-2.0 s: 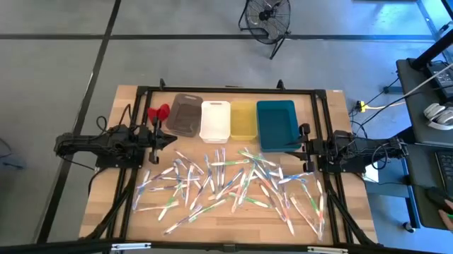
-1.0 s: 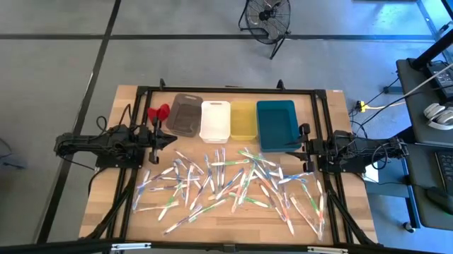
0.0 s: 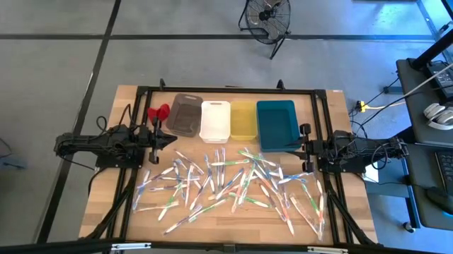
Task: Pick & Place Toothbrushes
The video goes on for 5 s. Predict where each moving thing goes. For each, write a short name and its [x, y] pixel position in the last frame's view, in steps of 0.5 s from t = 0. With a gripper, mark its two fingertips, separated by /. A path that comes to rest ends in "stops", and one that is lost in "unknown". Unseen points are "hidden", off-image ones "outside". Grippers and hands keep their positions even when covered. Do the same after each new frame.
robot's left gripper: [178, 138]/[178, 139] [177, 136]/[177, 137] [178, 133]/[178, 134] [178, 130]/[178, 135] stops
robot's right gripper: [285, 151]/[285, 146] [287, 157]/[285, 150] [288, 153]/[286, 146] [288, 144]/[287, 135] [279, 146]/[281, 135] [263, 160]/[263, 151] [247, 163]/[247, 152] [235, 164]/[234, 155] [232, 166]/[230, 156] [231, 168]/[229, 159] [230, 167]/[228, 161]

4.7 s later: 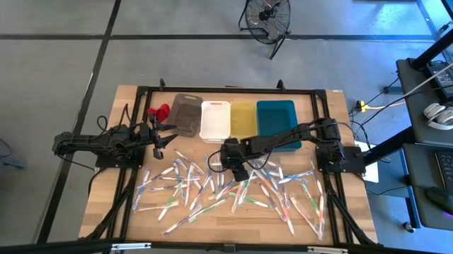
green and white toothbrush: [230, 163] [230, 164] [230, 160] [238, 151] [258, 138] [281, 123] [284, 125] [280, 129] [275, 131] stops
robot's right gripper: [230, 168]/[228, 160] [229, 165]/[228, 163] [227, 161]/[227, 160] [232, 152]/[232, 151] [252, 134]/[252, 133] [279, 121]/[280, 120] [282, 126]/[283, 126] [278, 128]/[278, 128] [275, 128]/[278, 126] [267, 128]/[274, 123] [259, 133]/[265, 124]

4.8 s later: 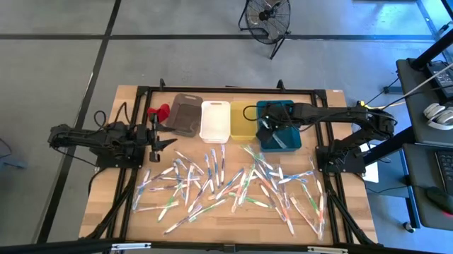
robot's left gripper: [178, 131]/[178, 140] [193, 148]/[191, 156] [193, 153]/[194, 161] [186, 168]/[187, 174] [183, 165]/[187, 169] [185, 171]/[191, 175] [185, 174]/[191, 177] stops
robot's right gripper: [261, 131]/[268, 123] [259, 136]/[264, 128] [256, 139]/[260, 131] [254, 140]/[258, 131] [252, 139]/[254, 130] [252, 142]/[253, 133] stops

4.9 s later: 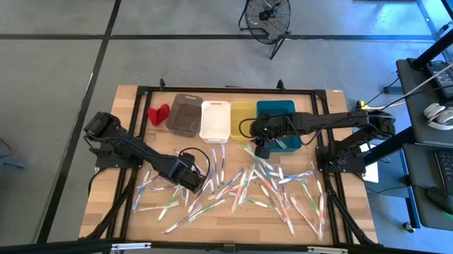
pink and white toothbrush: [188, 185] [188, 185] [188, 185] [188, 185] [186, 179] [184, 159] [182, 138] [182, 124] [185, 115] [185, 113] [184, 118]
robot's left gripper: [187, 174]/[193, 177] [187, 174]/[193, 177] [187, 174]/[193, 177] [189, 174]/[192, 175] [190, 175]/[190, 175] [194, 167]/[194, 167] [188, 136]/[188, 136] [187, 91]/[187, 92] [189, 96]/[190, 96] [189, 105]/[189, 105] [190, 109]/[190, 109]
robot's right gripper: [251, 141]/[252, 136] [251, 142]/[252, 136] [251, 141]/[252, 137] [251, 140]/[252, 137] [251, 140]/[252, 138] [252, 141]/[252, 138] [253, 148]/[253, 146] [250, 153]/[250, 152] stops

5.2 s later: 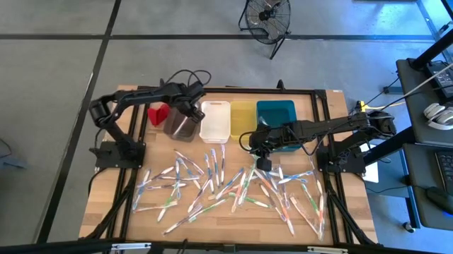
robot's left gripper: [190, 112]/[191, 112] [194, 113]/[196, 114] [193, 110]/[199, 114] [192, 106]/[198, 112] [190, 126]/[195, 134] [191, 159]/[194, 168] [193, 170]/[194, 179] [194, 168]/[195, 178] stops
robot's right gripper: [250, 153]/[250, 152] [250, 154]/[251, 151] [250, 155]/[251, 150] [250, 157]/[251, 149] [251, 157]/[251, 149] [251, 159]/[251, 152] [251, 165]/[251, 158] [253, 173]/[251, 161] stops

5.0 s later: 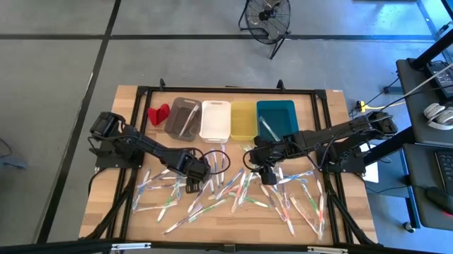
black and white toothbrush: [180, 179] [180, 179] [180, 177] [188, 163] [198, 145] [212, 127] [220, 113] [223, 108] [223, 112] [219, 120] [215, 122]
robot's left gripper: [196, 170]/[197, 178] [197, 173]/[197, 177] [199, 175]/[199, 177] [201, 167]/[201, 168] [214, 147]/[214, 148] [233, 124]/[233, 125] [236, 110]/[236, 112] [238, 98]/[238, 99] [235, 102]/[236, 103] [230, 110]/[231, 110] [225, 110]/[226, 111]
robot's right gripper: [251, 172]/[250, 162] [251, 171]/[250, 163] [251, 171]/[250, 163] [253, 171]/[252, 163] [263, 174]/[262, 164] [263, 175]/[262, 167] [262, 172]/[261, 166] [259, 161]/[259, 157] stops

